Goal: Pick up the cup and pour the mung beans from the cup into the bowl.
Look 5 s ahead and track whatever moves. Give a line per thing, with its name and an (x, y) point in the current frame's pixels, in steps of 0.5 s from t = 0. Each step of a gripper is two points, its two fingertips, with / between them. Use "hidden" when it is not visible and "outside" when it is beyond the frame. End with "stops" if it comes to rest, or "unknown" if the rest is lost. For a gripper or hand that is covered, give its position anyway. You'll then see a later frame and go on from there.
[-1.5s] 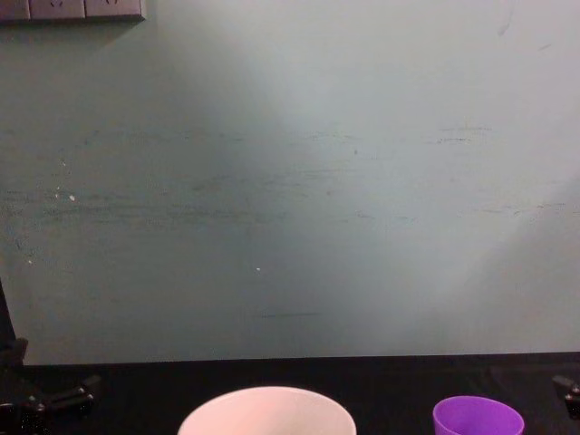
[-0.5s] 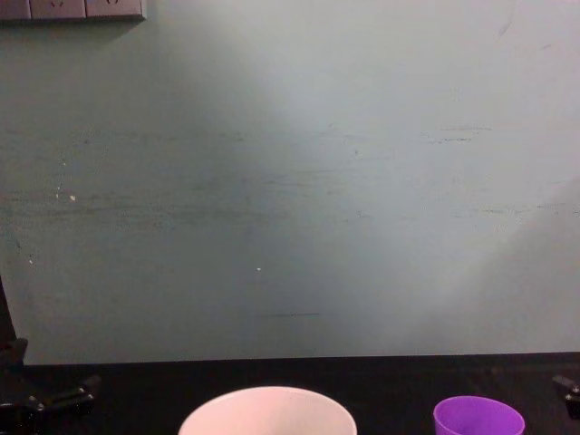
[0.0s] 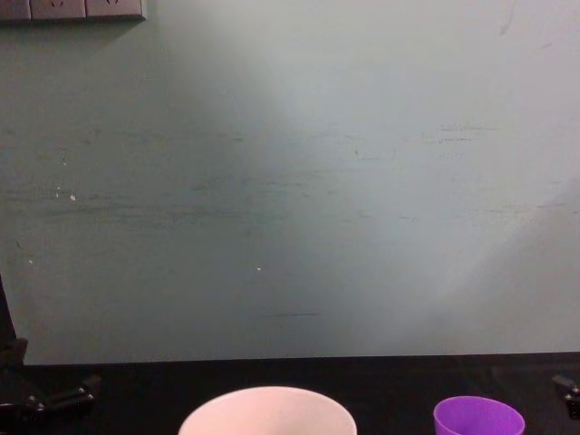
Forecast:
purple plastic cup: (478, 428) (478, 428) (478, 428) (478, 428) (478, 428) (479, 428) (479, 427) (474, 401) (458, 353) stops
robot's right gripper: (558, 385)/outside (558, 385)/outside outside outside/(554, 421) outside/(511, 423) outside/(490, 423) outside/(481, 423) (428, 394)/(475, 370) (411, 336)/(458, 315) stops

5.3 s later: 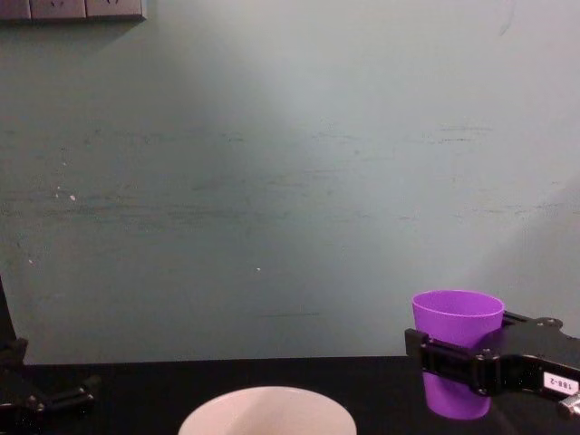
purple plastic cup: (458, 353) (458, 353) (458, 353) (458, 353) (458, 353) (458, 353) (458, 353) (458, 353) (458, 353) (457, 349) (435, 338)
robot's right gripper: (412, 337)/(459, 316) (412, 337)/(459, 316) (412, 337)/(459, 316) (412, 337)/(459, 316) (412, 337)/(459, 316) (412, 337)/(459, 316) (412, 337)/(459, 316) (412, 337)/(459, 316) (412, 337)/(459, 316) (412, 337)/(459, 316) (385, 343)/(428, 299)

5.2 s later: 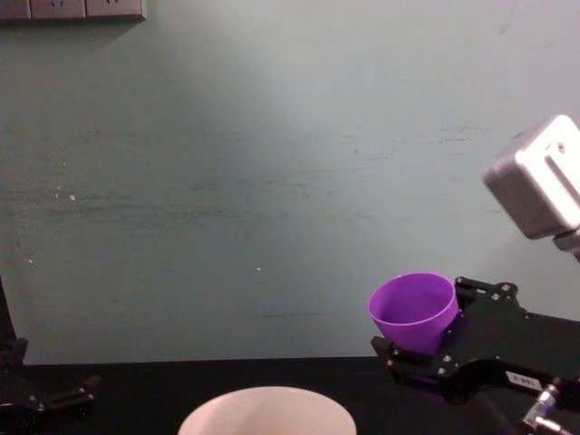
purple plastic cup: (420, 334) (382, 320) (337, 323) (313, 328) (306, 338) (303, 345) (303, 348) stops
robot's right gripper: (378, 343)/(419, 294) (346, 340)/(377, 282) (310, 357)/(329, 290) (299, 367)/(302, 295) (296, 379)/(289, 308) (290, 386)/(273, 316) (289, 388)/(270, 320) (294, 386)/(273, 319) (294, 388)/(270, 322) stops

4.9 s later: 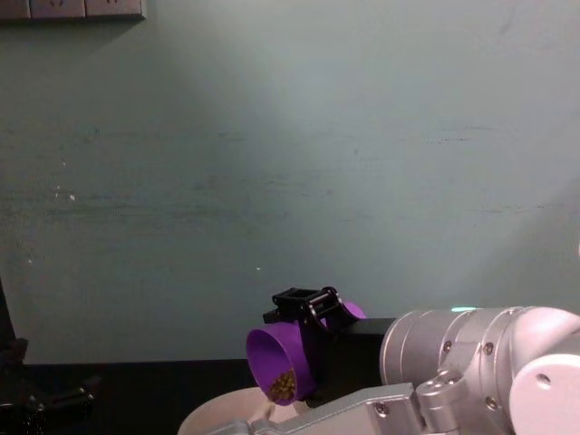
purple plastic cup: (303, 351) (302, 352) (299, 352) (298, 352) (297, 354) (296, 355) (294, 352) (295, 351) (304, 326) (326, 282) (371, 222)
robot's right gripper: (295, 389)/(271, 323) (294, 389)/(269, 323) (291, 387)/(263, 323) (292, 386)/(263, 322) (295, 389)/(262, 327) (295, 391)/(252, 338) (298, 384)/(247, 341) (305, 381)/(249, 348) (305, 365)/(254, 324) (309, 314)/(304, 244) (336, 231)/(372, 177)

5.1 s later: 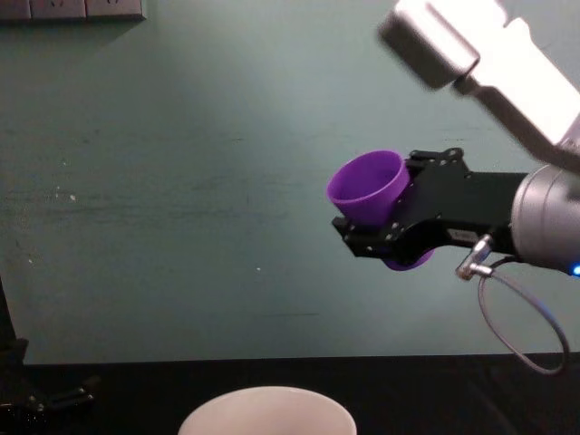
purple plastic cup: (382, 209) (414, 288) (434, 353) (439, 371) (447, 362) (452, 363) (451, 383) (447, 403) (444, 416) stops
robot's right gripper: (344, 222)/(384, 173) (379, 279)/(425, 253) (395, 351)/(443, 332) (399, 365)/(447, 345) (404, 351)/(451, 333) (409, 336)/(454, 318) (409, 400)/(452, 378) (404, 419)/(447, 396) (403, 416)/(447, 392) (398, 419)/(457, 388) (400, 355)/(462, 328)

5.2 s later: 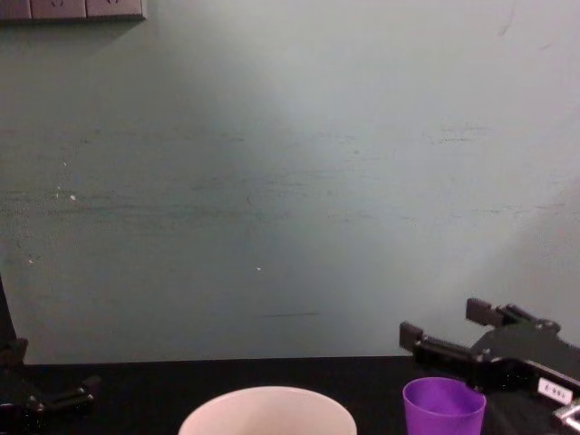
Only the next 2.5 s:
robot's right gripper: (407, 330)/(471, 303) (498, 302)/(561, 281) (535, 382)/outside stops

